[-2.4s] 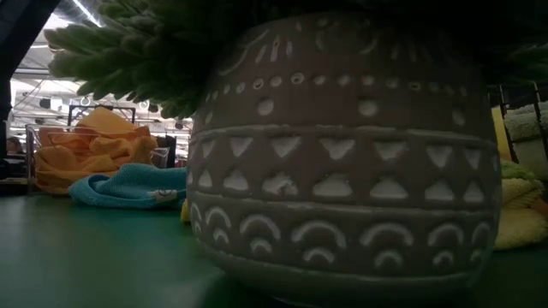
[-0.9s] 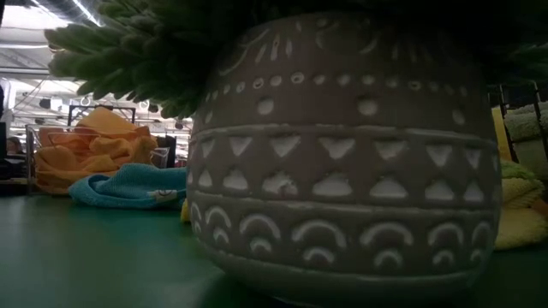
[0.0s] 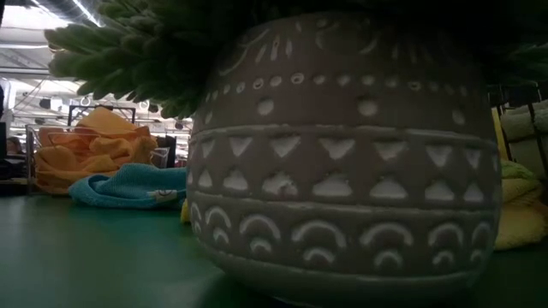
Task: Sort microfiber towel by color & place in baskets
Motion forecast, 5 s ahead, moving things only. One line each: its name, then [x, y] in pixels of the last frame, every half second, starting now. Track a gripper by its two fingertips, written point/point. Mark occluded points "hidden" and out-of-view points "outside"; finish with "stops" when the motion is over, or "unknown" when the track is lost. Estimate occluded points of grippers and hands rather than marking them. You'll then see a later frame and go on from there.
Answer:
teal microfiber towel: [134, 187] [134, 187] [134, 187] [134, 187] [134, 187] [134, 187] [134, 187] [134, 187] [134, 189] [139, 188] [162, 174]
left gripper: outside outside outside outside outside outside outside [171, 171]/[181, 166] [163, 192]/[174, 191] [176, 190]/[185, 189] [195, 165]/[203, 165]

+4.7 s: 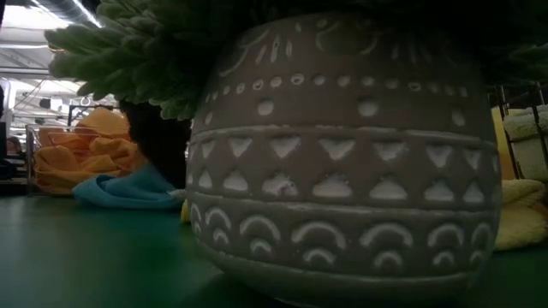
teal microfiber towel: [140, 188] [176, 165] [216, 159] hidden hidden hidden hidden hidden hidden hidden hidden
left gripper: [181, 189]/[190, 188] [204, 150]/[212, 150] outside outside outside outside outside outside outside outside outside

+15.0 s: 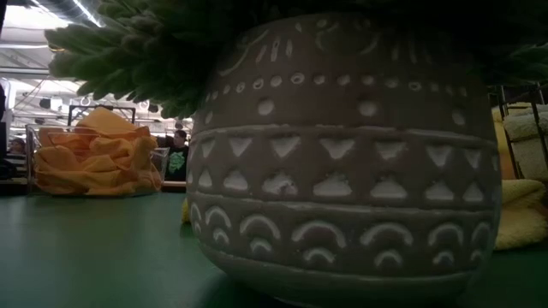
left gripper: outside outside outside outside outside outside [217, 190]/[239, 186] [211, 197]/[232, 193] [211, 201]/[225, 198] [214, 201]/[223, 199] outside

